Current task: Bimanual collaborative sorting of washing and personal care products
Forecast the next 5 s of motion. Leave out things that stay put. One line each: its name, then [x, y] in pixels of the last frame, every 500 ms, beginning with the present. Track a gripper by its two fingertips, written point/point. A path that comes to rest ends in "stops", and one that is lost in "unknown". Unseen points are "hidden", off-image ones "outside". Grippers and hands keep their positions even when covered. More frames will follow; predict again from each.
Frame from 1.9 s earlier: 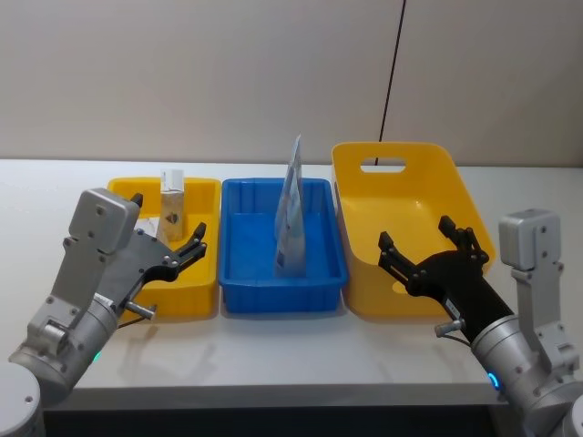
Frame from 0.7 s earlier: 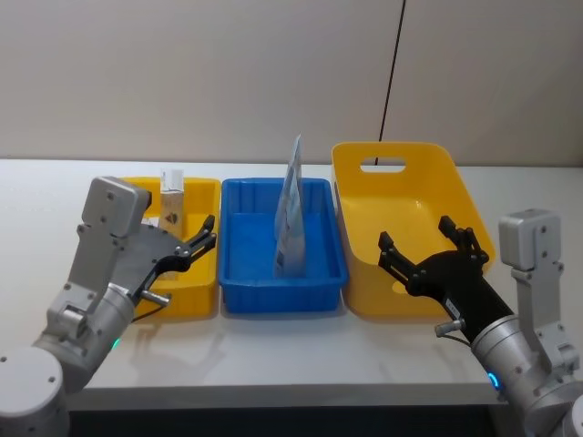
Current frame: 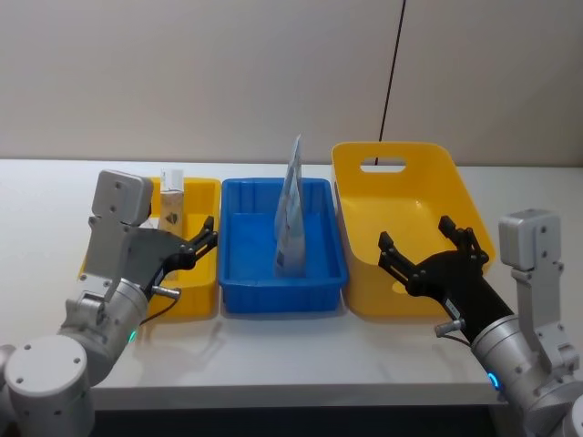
robot's left gripper: [149, 206]/[208, 222] [142, 224]/[201, 238] [129, 236]/[187, 249] [110, 243]/[169, 251] [110, 242]/[167, 247] [115, 245]/[170, 249] [118, 246]/[172, 249] [120, 246]/[173, 248] [120, 245]/[173, 247] [118, 239]/[169, 240] [133, 240]/[167, 241]

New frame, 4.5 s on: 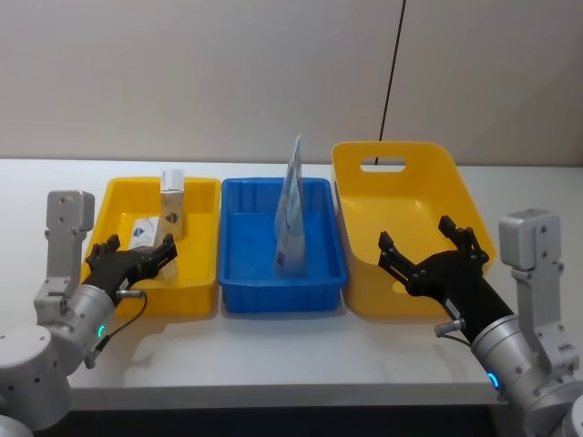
white marbled soap box: [152, 250] [153, 250] [154, 247] [148, 226] [157, 198] [178, 185] [207, 213] [235, 242] [253, 267] [255, 289] [256, 300]
robot's left gripper: [118, 239]/[169, 240] [133, 240]/[167, 241] [145, 240]/[164, 241] [139, 214]/[159, 217] [144, 171]/[165, 178] [173, 156]/[193, 169] [205, 167]/[222, 185] [239, 200]/[251, 223] [260, 249]/[269, 275] [262, 268]/[269, 295] [262, 273]/[269, 299]
robot's right gripper: [384, 235]/[443, 218] [384, 235]/[443, 218] [384, 235]/[443, 218] [384, 235]/[444, 218] [384, 235]/[444, 218] [384, 235]/[444, 218] [384, 235]/[444, 218] [384, 235]/[444, 218] [384, 235]/[444, 218] [383, 235]/[442, 218] [378, 234]/[432, 212]

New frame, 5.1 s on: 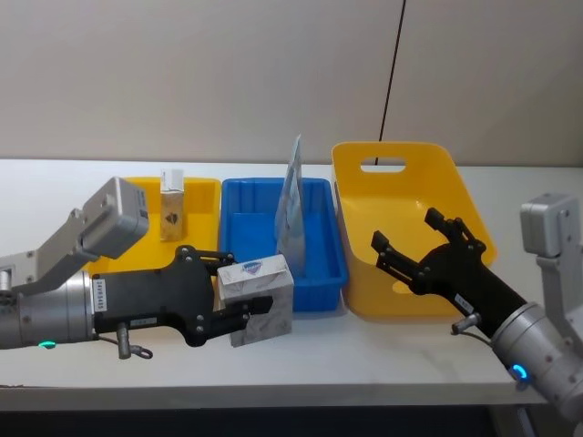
robot's right gripper: [377, 235]/[430, 211] [373, 246]/[416, 211] [366, 259]/[396, 212] [344, 284]/[360, 225] [316, 314]/[326, 248] [294, 315]/[305, 248] [278, 327]/[287, 259] [262, 325]/[271, 259] [250, 334]/[255, 266] [242, 331]/[244, 287] [240, 322]/[241, 296]

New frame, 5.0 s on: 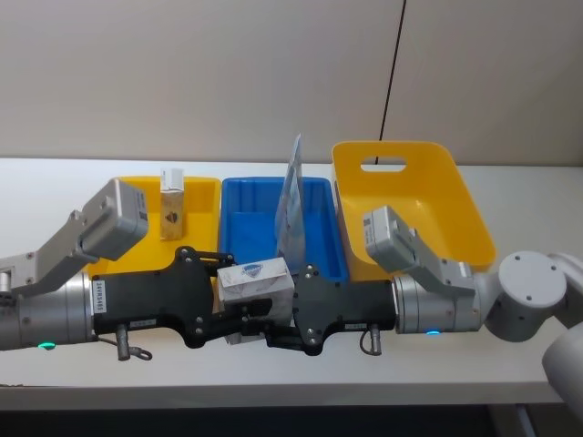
white marbled soap box: [256, 300] [271, 293] [285, 286] [313, 272] [357, 245] [391, 216] [419, 194] [442, 178] [450, 165] [444, 154] [437, 143]
robot's left gripper: [262, 275]/[268, 302] [260, 262]/[273, 314] [257, 254]/[274, 324] stops
robot's right gripper: [240, 322]/[241, 296] [240, 323]/[241, 296] [257, 313]/[259, 287] [296, 293]/[300, 267] [340, 259]/[349, 236] [375, 229]/[387, 210] [404, 206]/[420, 190] [429, 191]/[447, 179] [446, 179]/[467, 171] [450, 166]/[472, 163] [435, 155]/[456, 154]

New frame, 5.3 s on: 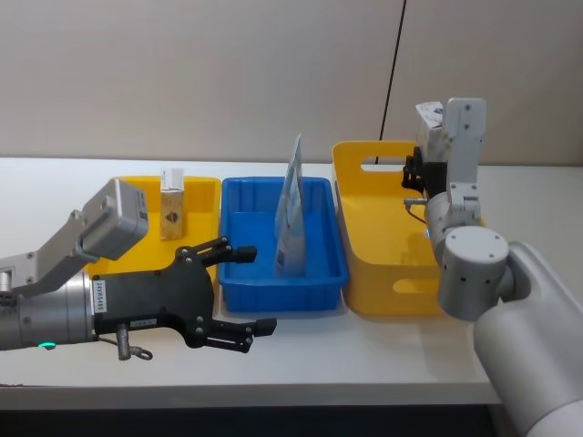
white marbled soap box: [434, 137] [425, 130] [407, 142] [395, 150] [410, 238] [411, 240] [412, 242] stops
robot's right gripper: [421, 149]/[441, 149] [412, 144]/[431, 144] [395, 156]/[414, 155] [388, 164]/[406, 163] [379, 158]/[421, 155] [370, 144]/[422, 142] [367, 145]/[423, 141] [364, 172]/[423, 164] [345, 197]/[406, 187] [320, 212]/[380, 200] [300, 215]/[358, 201]

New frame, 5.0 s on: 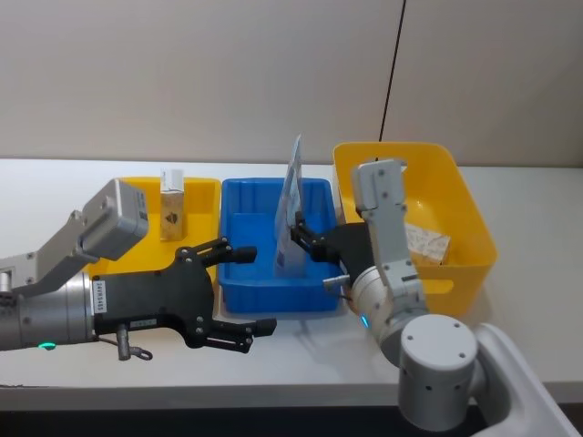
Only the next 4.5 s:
light blue stand-up pouch: [291, 230] [291, 230] [291, 230] [291, 230] [291, 230] [291, 230] [294, 228] [296, 224] [297, 213] [304, 186]
robot's right gripper: [300, 215]/[358, 201] [285, 213]/[341, 199] [278, 211]/[332, 195] [272, 208]/[324, 191] [267, 208]/[319, 190] [276, 202]/[312, 190] [290, 199]/[302, 196] [296, 199]/[298, 198] [295, 172]/[297, 172] [320, 127]/[323, 127]

